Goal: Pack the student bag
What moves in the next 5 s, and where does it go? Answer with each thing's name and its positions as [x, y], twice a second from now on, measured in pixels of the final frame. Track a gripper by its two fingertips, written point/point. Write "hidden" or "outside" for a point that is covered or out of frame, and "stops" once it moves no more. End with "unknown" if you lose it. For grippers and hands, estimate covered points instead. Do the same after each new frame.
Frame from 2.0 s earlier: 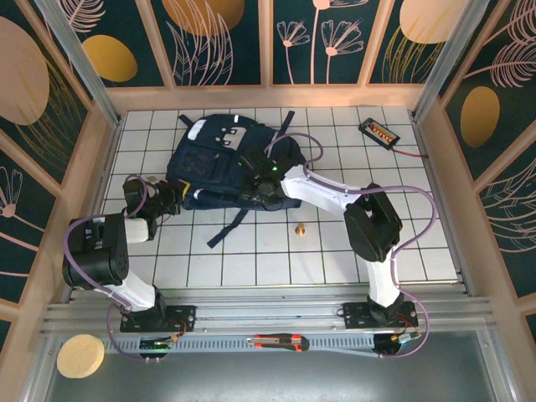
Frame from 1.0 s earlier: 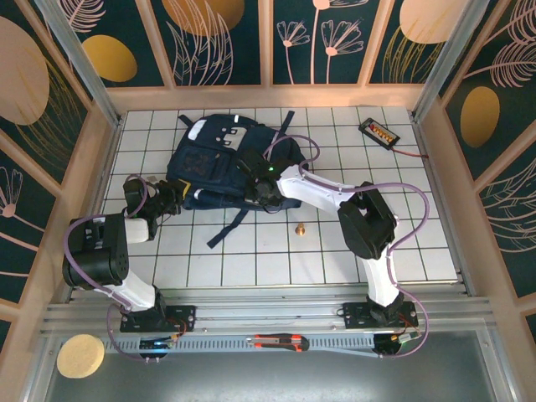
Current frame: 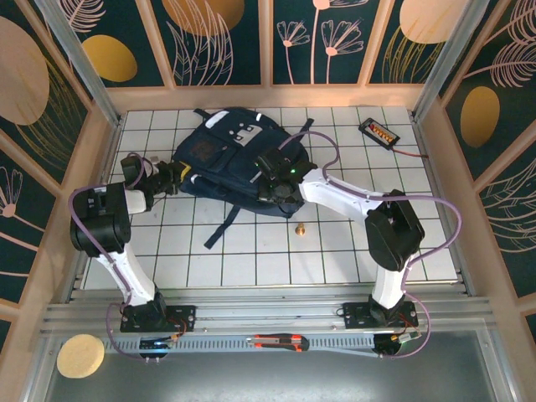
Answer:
robot's left gripper: [188, 169]/[188, 167] [179, 180]/[183, 158] [217, 187]/[217, 164] [220, 198]/[221, 178] [221, 193]/[221, 180] [224, 184]/[224, 183] [224, 184]/[224, 184] [216, 183]/[216, 182] [211, 170]/[211, 170] [208, 172]/[209, 172] [207, 150]/[209, 146]
robot's right gripper: [270, 195]/[270, 195] [260, 190]/[260, 190] [256, 193]/[257, 193] [253, 189]/[253, 189] [251, 188]/[251, 188] [246, 188]/[247, 188] [247, 189]/[247, 189] [249, 197]/[249, 197] [253, 188]/[254, 188] [263, 186]/[264, 186] [241, 185]/[241, 185]

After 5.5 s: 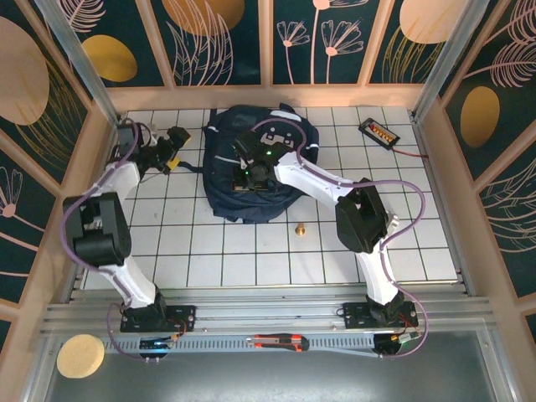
robot's left gripper: [178, 158]/[189, 138] [203, 173]/[208, 151] [210, 177]/[212, 156] [216, 173]/[217, 161] [218, 171]/[218, 170] [217, 171]/[217, 171] [215, 169]/[215, 169] [212, 167]/[212, 167] [209, 153]/[213, 143] [209, 177]/[216, 154] [220, 176]/[223, 158]
robot's right gripper: [238, 189]/[238, 189] [238, 188]/[239, 188] [238, 170]/[239, 170] [239, 171]/[239, 171] [239, 174]/[239, 174] [246, 180]/[247, 180] [249, 180]/[249, 180] [258, 187]/[259, 187] [249, 179]/[249, 179] [241, 176]/[241, 176] [240, 177]/[241, 178]

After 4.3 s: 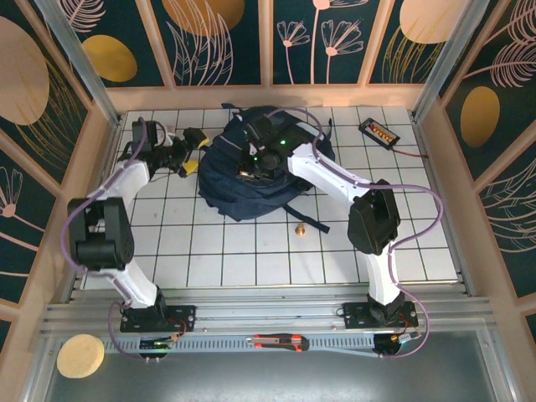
robot's left gripper: [197, 162]/[207, 140] [218, 178]/[222, 158] [222, 175]/[223, 169] [222, 174]/[222, 173] [221, 174]/[221, 174] [222, 173]/[222, 172] [222, 171]/[222, 171] [219, 172]/[219, 171] stops
robot's right gripper: [241, 176]/[242, 176] [241, 177]/[241, 177] [240, 178]/[240, 178] [240, 179]/[240, 179] [240, 182]/[240, 182] [241, 183]/[242, 183] [251, 186]/[252, 186] [266, 191]/[266, 191] [270, 193]/[271, 193] [282, 188]/[283, 188] [284, 184]/[284, 184]

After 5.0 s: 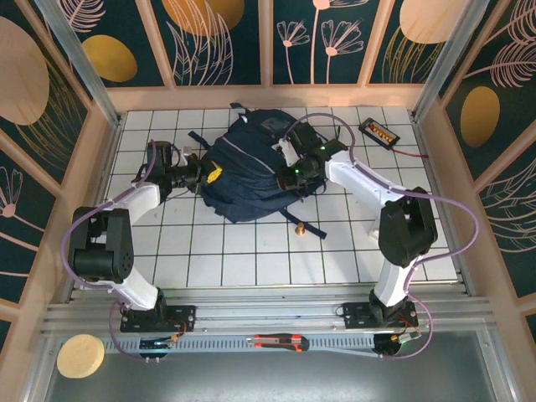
navy blue backpack: [262, 165] [271, 159] stops
robot's left gripper: [218, 170]/[218, 169] [214, 180]/[214, 180] [221, 188]/[223, 174] [191, 170]/[203, 149] [160, 161]/[183, 146] [137, 188]/[170, 182] [134, 189]/[167, 185] [133, 193]/[164, 187] [145, 188]/[175, 184] [149, 181]/[179, 178] [144, 183]/[174, 179]
robot's right gripper: [284, 184]/[284, 184] [305, 175]/[305, 175] [304, 176]/[320, 175] [312, 152]/[336, 153] [331, 142]/[357, 142] [352, 140]/[378, 144] [361, 169]/[386, 176] [359, 173]/[385, 179] [359, 171]/[385, 176] [357, 173]/[382, 178] [359, 181]/[386, 185]

